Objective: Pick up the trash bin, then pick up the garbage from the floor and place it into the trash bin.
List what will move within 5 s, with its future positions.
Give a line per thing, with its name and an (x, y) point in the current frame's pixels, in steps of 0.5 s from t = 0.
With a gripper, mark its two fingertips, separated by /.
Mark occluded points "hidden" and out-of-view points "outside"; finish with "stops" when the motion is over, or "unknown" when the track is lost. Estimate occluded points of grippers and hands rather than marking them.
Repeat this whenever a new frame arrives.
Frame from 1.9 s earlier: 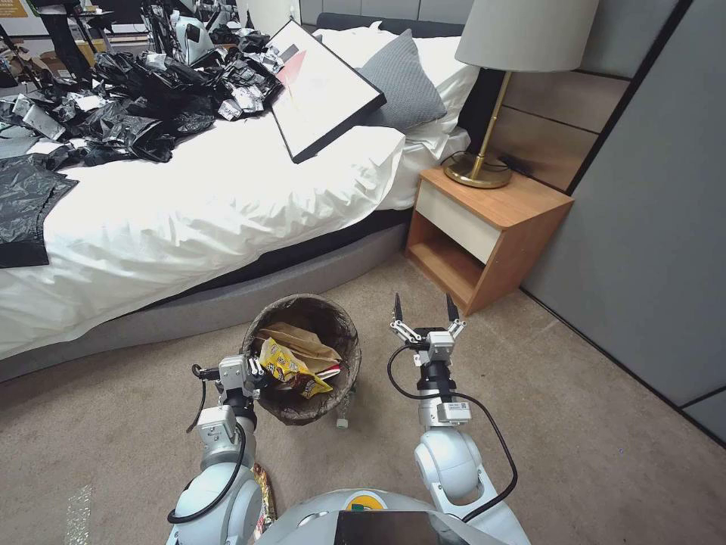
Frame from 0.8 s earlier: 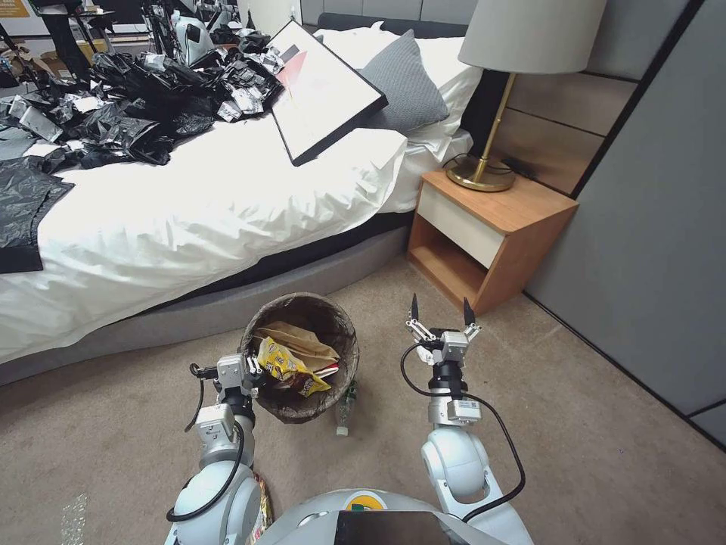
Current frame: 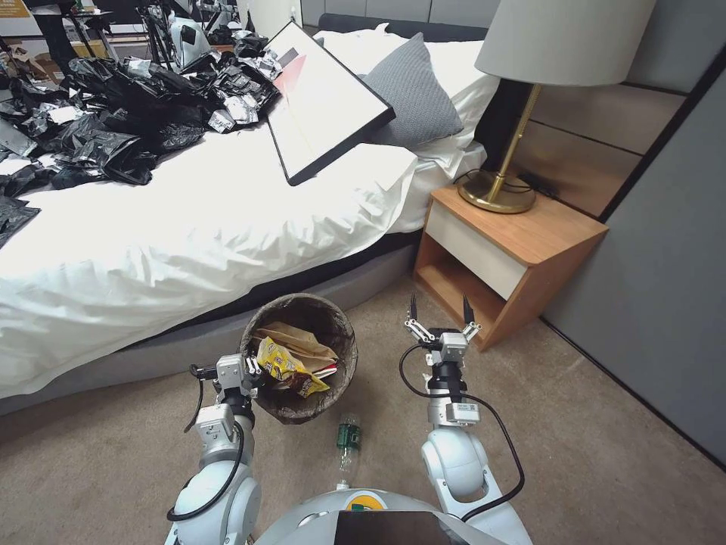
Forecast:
robot's right gripper: (459, 298)/(411, 296) (458, 297)/(409, 298) (466, 331)/(421, 331) (476, 357)/(434, 355) (463, 372)/(425, 370) (459, 385)/(424, 384) (460, 386)/(426, 384) (461, 389)/(428, 387) (451, 393)/(437, 392) (447, 393)/(447, 393) (450, 391)/(450, 391)

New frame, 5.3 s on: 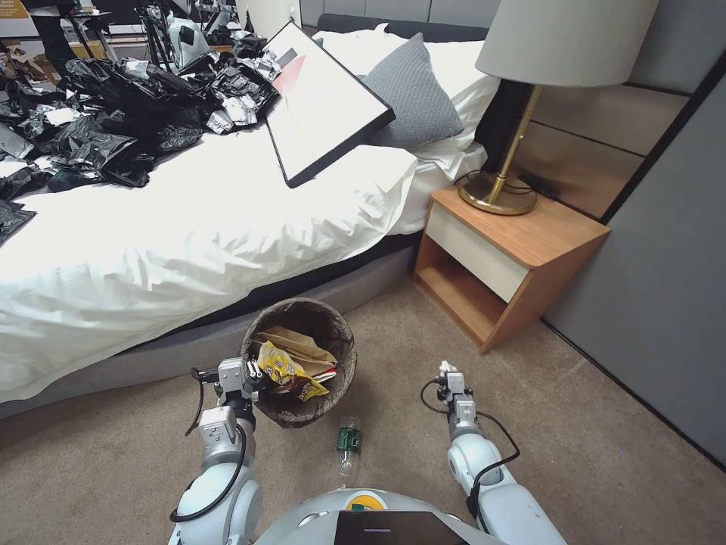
round brown trash bin: (299, 362) (304, 365) (312, 370) (320, 376) (323, 378) (324, 378) (324, 377) (323, 376) (321, 376) (312, 375) (304, 377)
crumpled white tissue: (448, 370) (415, 322) (377, 309) (349, 327) (336, 334) (333, 341) (341, 347) (346, 348) (345, 349) (336, 346) (328, 347)
robot's left gripper: (251, 343)/(251, 342) (254, 345)/(254, 345) (268, 350)/(268, 350) (274, 355)/(275, 355) (277, 356)/(277, 356) (278, 355)/(278, 355) (277, 355)/(278, 355) (276, 354)/(276, 354) (275, 355)/(275, 355) (269, 354)/(269, 354) (258, 357)/(258, 357)
robot's right gripper: (446, 368)/(446, 368) (417, 310)/(417, 310) (358, 310)/(358, 310) (332, 332)/(332, 332) (334, 336)/(333, 336) (345, 331)/(322, 345) (356, 329)/(315, 356) (359, 330)/(317, 358) (361, 328)/(319, 356) (406, 315)/(357, 332) (426, 332)/(376, 343)

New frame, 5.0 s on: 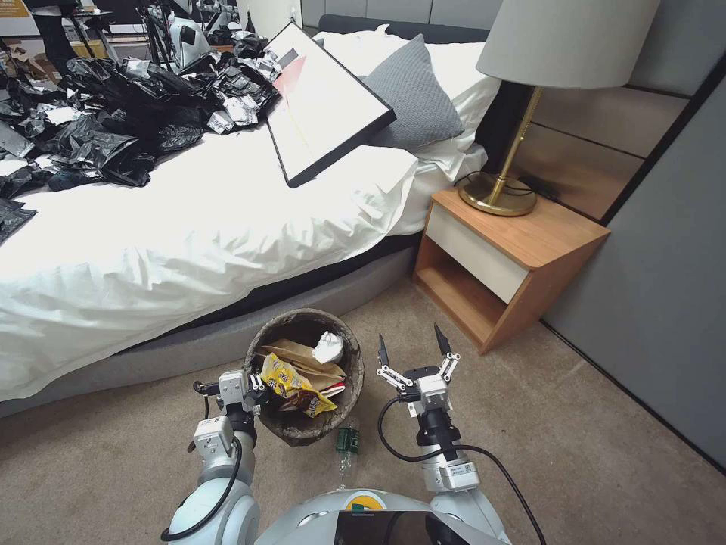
round brown trash bin: (304, 377) (304, 375) (303, 374) (302, 372) (301, 370) (297, 366) (296, 359) (295, 352) stops
crumpled white tissue: (328, 347) (328, 347) (327, 346) (326, 344) (324, 342) (320, 337) (320, 331) (319, 324) stops
clear plastic bottle with green label: (348, 453) (347, 451) (346, 442) (346, 427) (346, 412) stops
robot's left gripper: (258, 357)/(258, 357) (256, 356)/(256, 356) (256, 356)/(256, 355) (256, 355)/(256, 355) (255, 354)/(256, 354) (248, 349)/(248, 349) (247, 343)/(247, 343) (244, 335)/(245, 335) stops
robot's right gripper: (426, 332)/(376, 343) (427, 334)/(377, 343) (426, 334)/(376, 344) (424, 331)/(375, 341) (423, 329)/(374, 340) (420, 322)/(372, 332) (405, 344)/(368, 344) (395, 365)/(360, 367) (387, 376)/(353, 383) (366, 387)/(333, 395) (363, 390)/(330, 399)

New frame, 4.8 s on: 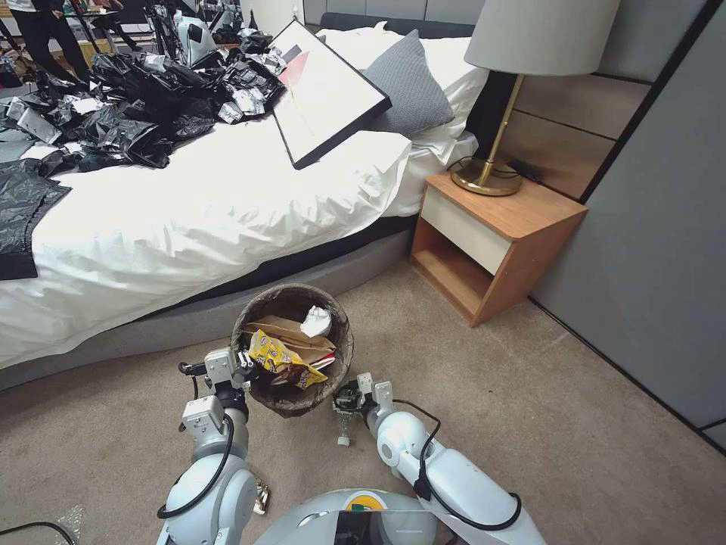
round brown trash bin: (293, 350) (293, 350) (294, 350) (295, 351) (295, 350) (295, 350) (294, 349) (296, 350) (298, 353) (302, 361) (308, 371)
crumpled white tissue: (315, 321) (315, 321) (316, 321) (317, 322) (318, 322) (318, 321) (317, 319) (318, 322) (321, 325) (326, 333) (334, 341)
clear plastic bottle with green label: (346, 412) (346, 412) (346, 412) (347, 413) (352, 410) (358, 405) (367, 403) (385, 387) (390, 348) (377, 299) (346, 310)
robot's left gripper: (242, 334)/(243, 334) (241, 334)/(242, 334) (243, 334)/(243, 334) (243, 335)/(243, 335) (244, 335)/(244, 335) (244, 335)/(244, 335) (243, 333)/(243, 333) (246, 334)/(246, 334) (248, 336)/(249, 336) (255, 344)/(256, 344) (262, 353)/(262, 353)
robot's right gripper: (362, 389)/(329, 398) (367, 391)/(334, 400) (362, 393)/(329, 402) (362, 398)/(330, 406) (362, 398)/(335, 406) (358, 399)/(343, 403) (362, 398)/(352, 401) (384, 379)/(374, 380) (389, 333)/(377, 335) (374, 278)/(360, 282) (338, 296)/(323, 307)

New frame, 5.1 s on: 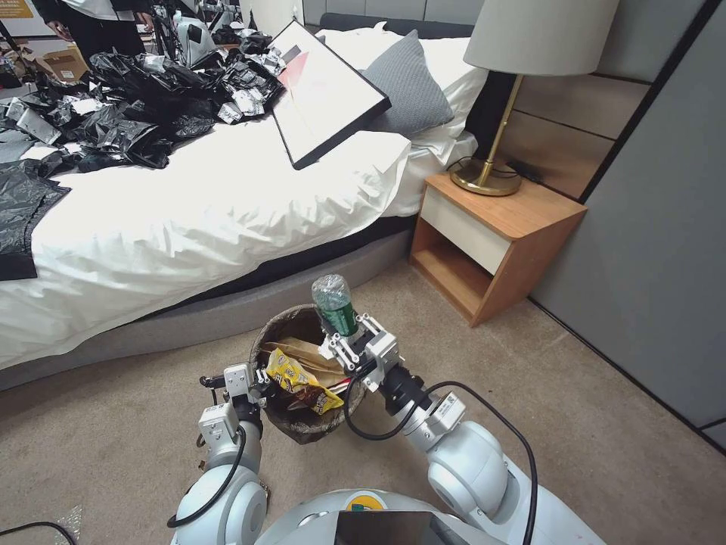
clear plastic bottle with green label: (339, 315) (332, 334) (329, 339) (329, 345) (330, 350) stops
robot's right gripper: (331, 304)/(317, 315) (324, 320)/(311, 331) (322, 326)/(310, 336) (320, 334)/(309, 343) (323, 340)/(311, 349) (323, 342)/(312, 351) (335, 339)/(300, 367) (338, 339)/(299, 370) (345, 316)/(300, 349) (391, 285)/(339, 302) (438, 291)/(386, 299)

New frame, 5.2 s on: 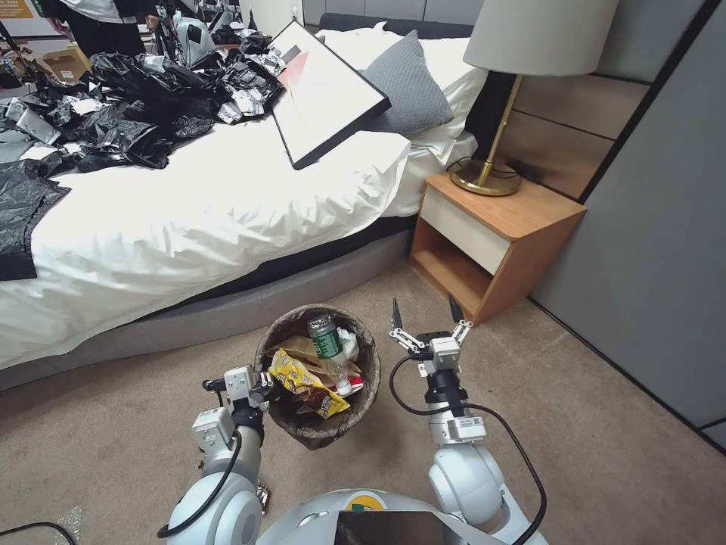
round brown trash bin: (318, 376) (318, 375) (318, 374) (316, 371) (316, 371) (316, 370) (315, 370) (314, 370) (314, 369) (312, 365) (310, 363)
crumpled white tissue: (345, 344) (346, 343) (345, 342) (344, 341) (343, 340) (343, 339) (342, 338) (341, 337) (340, 336) stops
clear plastic bottle with green label: (330, 353) (331, 352) (330, 351) (329, 349) (328, 348) (327, 348) (327, 347) (326, 346) (325, 344) stops
robot's right gripper: (445, 295)/(394, 301) (442, 295)/(391, 303) (441, 294)/(390, 302) (439, 294)/(389, 302) (439, 293)/(389, 301) (439, 293)/(389, 301) (439, 295)/(388, 303) (439, 295)/(389, 303) (440, 295)/(389, 303) (441, 294)/(391, 302) (459, 307)/(412, 308)

